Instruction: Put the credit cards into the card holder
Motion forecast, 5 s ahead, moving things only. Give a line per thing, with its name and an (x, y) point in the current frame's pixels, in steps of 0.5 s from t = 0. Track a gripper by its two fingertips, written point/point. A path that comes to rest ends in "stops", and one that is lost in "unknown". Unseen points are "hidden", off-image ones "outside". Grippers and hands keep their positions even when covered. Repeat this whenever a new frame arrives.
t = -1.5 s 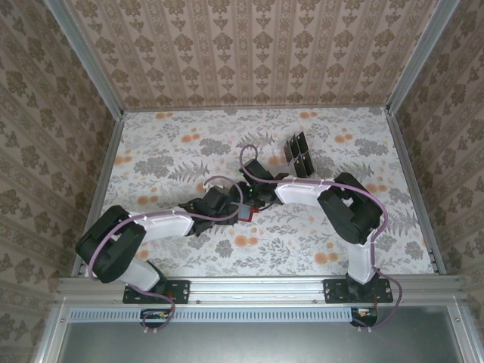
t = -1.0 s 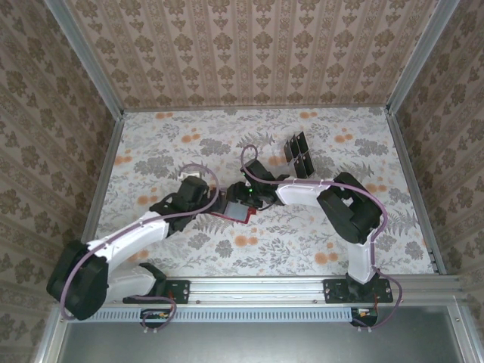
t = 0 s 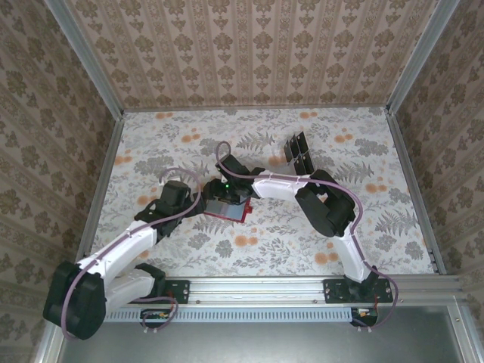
black credit card: (288, 151) (286, 153) (283, 154) (284, 152) (284, 151) (282, 149) (280, 148) (280, 145) (280, 152) (279, 162) (278, 172)
robot's left gripper: (172, 204)/(198, 198) (182, 205)/(207, 201) (190, 201)/(214, 197) (191, 201)/(214, 196) (199, 207)/(222, 202) (200, 211)/(223, 206) (198, 211)/(222, 206) (198, 209)/(221, 205) (195, 199)/(219, 195) (200, 198)/(223, 195) (207, 205)/(230, 203)
robot's right gripper: (206, 197)/(218, 200) (232, 167)/(245, 169) (270, 148)/(281, 147) (281, 147)/(291, 145) (282, 149)/(291, 147) (285, 149)/(291, 148) (287, 149)/(290, 148) (289, 148)/(290, 148) (287, 141)/(288, 141) (283, 148)/(284, 148) (281, 167)/(281, 167)

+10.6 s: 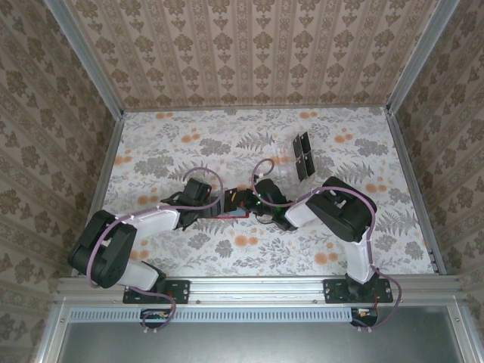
black credit card: (233, 200) (233, 200) (232, 202) (232, 203) (230, 202) (229, 203) (230, 204) (229, 204) (228, 204) (224, 206) (220, 207)
robot's left gripper: (189, 207)/(213, 205) (189, 207)/(213, 205) (189, 207)/(213, 205) (189, 207)/(213, 205) (187, 207)/(212, 205) (179, 208)/(204, 204) (176, 210)/(201, 205) stops
robot's right gripper: (233, 197)/(234, 198) (232, 198)/(233, 198) (232, 201)/(232, 201) (230, 201)/(230, 201) (220, 195)/(229, 200) (221, 199)/(236, 202) (230, 198)/(239, 198) (237, 197)/(238, 197) (237, 199)/(237, 199) (230, 202)/(231, 202) (222, 204)/(223, 204)

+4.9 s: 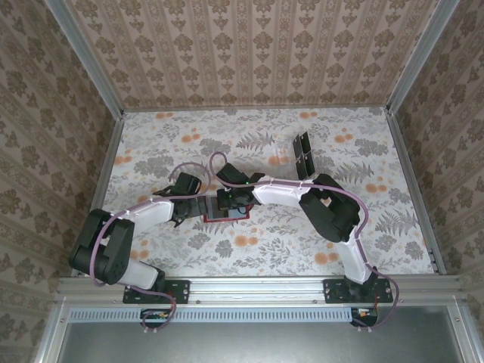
robot's left gripper: (174, 213)/(199, 207) (174, 212)/(199, 207) (174, 213)/(199, 208) (175, 212)/(200, 208) (175, 211)/(200, 207) (168, 209)/(193, 202) (170, 211)/(195, 204) (175, 206)/(200, 199) (187, 199)/(210, 192) (197, 199)/(218, 193) (201, 199)/(221, 193)
robot's right gripper: (223, 204)/(223, 204) (226, 200)/(227, 200) (229, 204)/(230, 204) (225, 205)/(225, 205) (225, 204)/(225, 204) (227, 201)/(227, 201) (222, 205)/(223, 205) (222, 197)/(235, 196) (237, 202)/(252, 199) (243, 205)/(254, 203) (244, 205)/(254, 204)

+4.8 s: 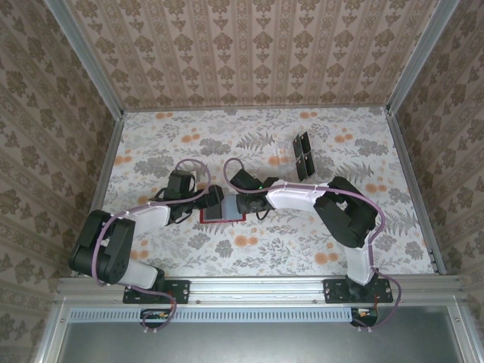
red card holder: (223, 209) (225, 206) (229, 208) (231, 209) (228, 208) (226, 206) (225, 206) (226, 206) (229, 205) (234, 205) (235, 205)
robot's left gripper: (200, 200)/(220, 194) (204, 192)/(223, 187) (217, 189)/(235, 184) (217, 191)/(236, 186) (196, 189)/(216, 181) (197, 194)/(217, 187) (199, 200)/(219, 193) (205, 199)/(226, 194) (218, 192)/(238, 189) (228, 197)/(247, 193) (232, 198)/(251, 195)
robot's right gripper: (243, 205)/(254, 204) (245, 205)/(254, 203) (251, 198)/(264, 198) (256, 195)/(271, 196) (252, 212)/(262, 212) (252, 199)/(255, 199) (250, 199)/(253, 199) (250, 200)/(252, 200) (249, 200)/(252, 200) (251, 192)/(264, 193) (267, 188)/(278, 190)

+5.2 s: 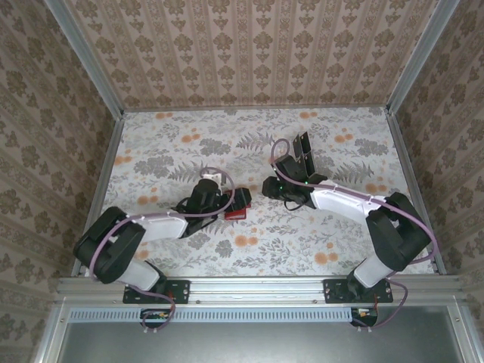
robot's left gripper: (229, 197)/(248, 193) (200, 190)/(222, 185) (195, 209)/(218, 206) (199, 211)/(222, 210) (207, 207)/(230, 209) (209, 209)/(233, 211) (209, 208)/(232, 210) (206, 205)/(230, 206) (206, 208)/(230, 209) stops
robot's right gripper: (266, 189)/(273, 190) (236, 187)/(240, 187) (233, 191)/(234, 191) (234, 196)/(235, 196) (233, 196)/(234, 196) (233, 196)/(234, 196) (234, 190)/(236, 190) (235, 192)/(237, 192) (235, 193)/(237, 193) (234, 193)/(238, 193) (235, 183)/(246, 182)

